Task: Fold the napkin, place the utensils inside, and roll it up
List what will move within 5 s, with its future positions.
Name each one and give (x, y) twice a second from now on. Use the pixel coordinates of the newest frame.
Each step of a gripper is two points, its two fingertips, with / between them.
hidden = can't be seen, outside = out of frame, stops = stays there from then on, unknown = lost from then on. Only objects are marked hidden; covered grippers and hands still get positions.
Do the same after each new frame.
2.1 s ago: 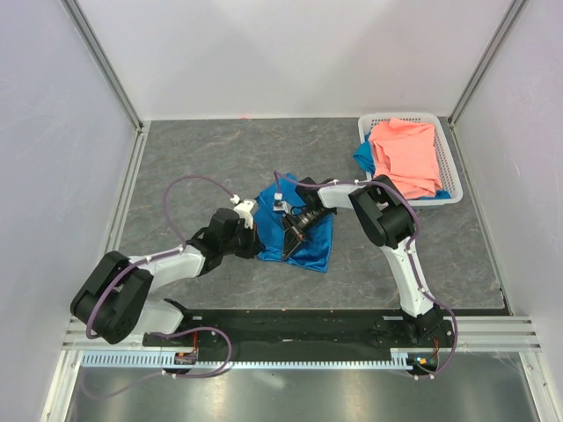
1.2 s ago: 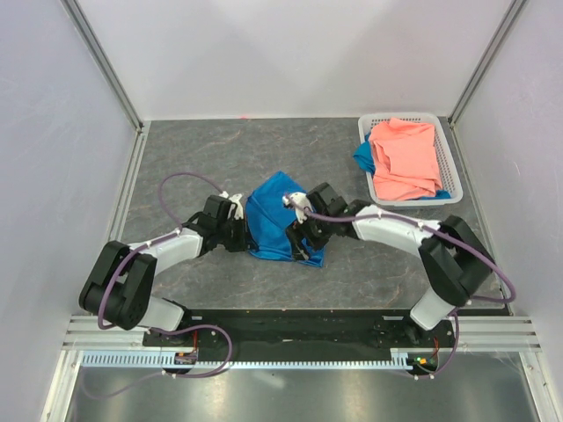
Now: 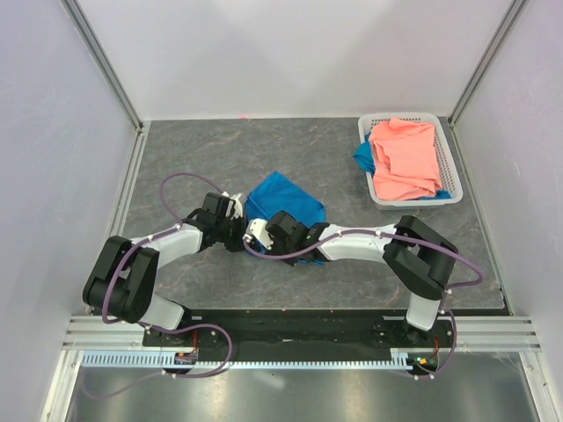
robot's left gripper: (259, 248)/(259, 248) (237, 235)/(253, 232) (235, 248)/(252, 245) (241, 251)/(259, 249) (240, 255)/(258, 252) (242, 252)/(253, 250) (245, 250)/(250, 249) stops
robot's right gripper: (281, 255)/(281, 255) (279, 262)/(279, 262) (282, 262)/(282, 262) (282, 264)/(282, 264) (281, 261)/(281, 261) (281, 261)/(281, 261) (281, 260)/(281, 260) (280, 256)/(281, 256) (289, 243)/(298, 232) (300, 255)/(308, 240) (300, 257)/(307, 244)

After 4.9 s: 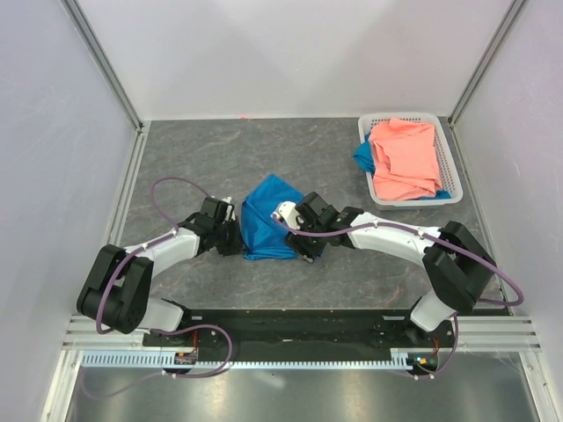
blue cloth napkin: (280, 223) (280, 223) (287, 230) stops
robot's right gripper: (300, 257)/(307, 244) (308, 258)/(309, 256) (306, 270)/(306, 270) (306, 271)/(309, 266) (295, 256)/(301, 247) (301, 281)/(307, 273) (307, 273)/(313, 266) (311, 271)/(317, 265) (279, 265)/(285, 253) (273, 267)/(278, 254) (278, 266)/(282, 253)

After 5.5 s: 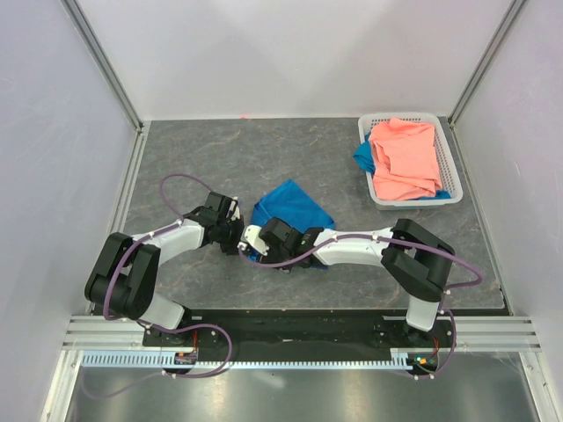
blue cloth napkin: (290, 229) (291, 232) (289, 237) (289, 245) (293, 245) (294, 245) (289, 241) (288, 241) (288, 241) (289, 243) (293, 245)
robot's left gripper: (253, 253)/(253, 253) (243, 247)/(250, 245) (231, 250)/(248, 245) (235, 259)/(249, 253) (243, 261)/(253, 256) (254, 265)/(254, 265) (255, 265)/(255, 265) (255, 265)/(255, 265) (254, 265)/(254, 265) (254, 265)/(254, 265) (245, 259)/(255, 256)
robot's right gripper: (279, 263)/(282, 251) (277, 261)/(278, 259) (273, 267)/(273, 265) (277, 274)/(277, 273) (282, 274)/(282, 274) (282, 274)/(282, 274) (281, 256)/(285, 251) (284, 276)/(288, 261) (282, 275)/(286, 259) (282, 276)/(285, 262) (279, 272)/(280, 270)

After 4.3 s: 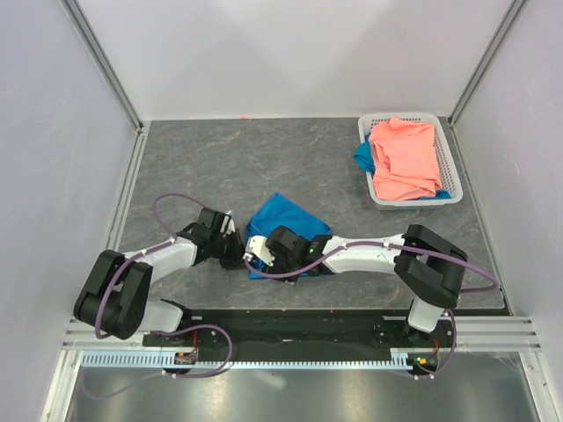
blue cloth napkin: (288, 242) (292, 244) (295, 248) stops
robot's left gripper: (254, 265)/(254, 265) (252, 263)/(255, 262) (241, 252)/(253, 249) (245, 261)/(257, 259) (249, 262)/(259, 261) (257, 262)/(257, 262) (257, 265)/(257, 265) (255, 268)/(255, 268) (255, 269)/(255, 269) (255, 269)/(255, 269) (246, 262)/(259, 259)
robot's right gripper: (282, 277)/(286, 261) (280, 272)/(281, 270) (282, 277)/(282, 276) (282, 278)/(282, 278) (283, 276)/(283, 276) (283, 276)/(283, 276) (284, 255)/(289, 250) (283, 279)/(289, 261) (285, 286)/(289, 268) (285, 283)/(288, 269) (285, 275)/(285, 273)

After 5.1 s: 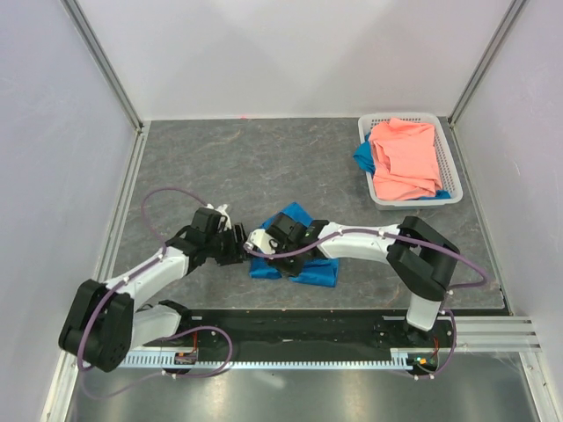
robot's left gripper: (243, 259)/(257, 255) (240, 257)/(252, 255) (247, 260)/(256, 259) (255, 265)/(257, 265) (257, 264)/(257, 264) (257, 264)/(257, 264) (256, 265)/(256, 265) (256, 265)/(256, 265) (255, 264)/(256, 264) (244, 250)/(257, 248) (242, 258)/(257, 256)
robot's right gripper: (284, 275)/(285, 273) (283, 278)/(284, 276) (284, 280)/(284, 279) (285, 281)/(285, 280) (285, 280)/(287, 278) (287, 264)/(293, 254) (282, 286)/(290, 264) (282, 283)/(288, 264) (283, 279)/(286, 273) (282, 277)/(284, 275) (281, 279)/(282, 279)

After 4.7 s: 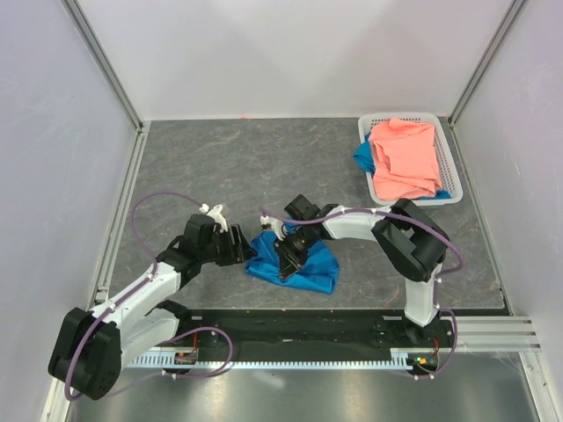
robot's left gripper: (243, 255)/(256, 253) (242, 263)/(256, 260) (254, 266)/(254, 266) (254, 267)/(254, 267) (254, 266)/(254, 266) (256, 265)/(256, 265) (256, 265)/(256, 265) (256, 266)/(256, 266) (245, 262)/(258, 259) (235, 258)/(250, 255) (241, 259)/(254, 257)
robot's right gripper: (281, 279)/(282, 277) (281, 280)/(282, 280) (282, 281)/(283, 280) (281, 260)/(289, 251) (274, 263)/(284, 241) (275, 285)/(284, 262) (280, 288)/(287, 265) (280, 280)/(284, 264) (276, 277)/(277, 273) (273, 278)/(273, 275) (278, 280)/(279, 279)

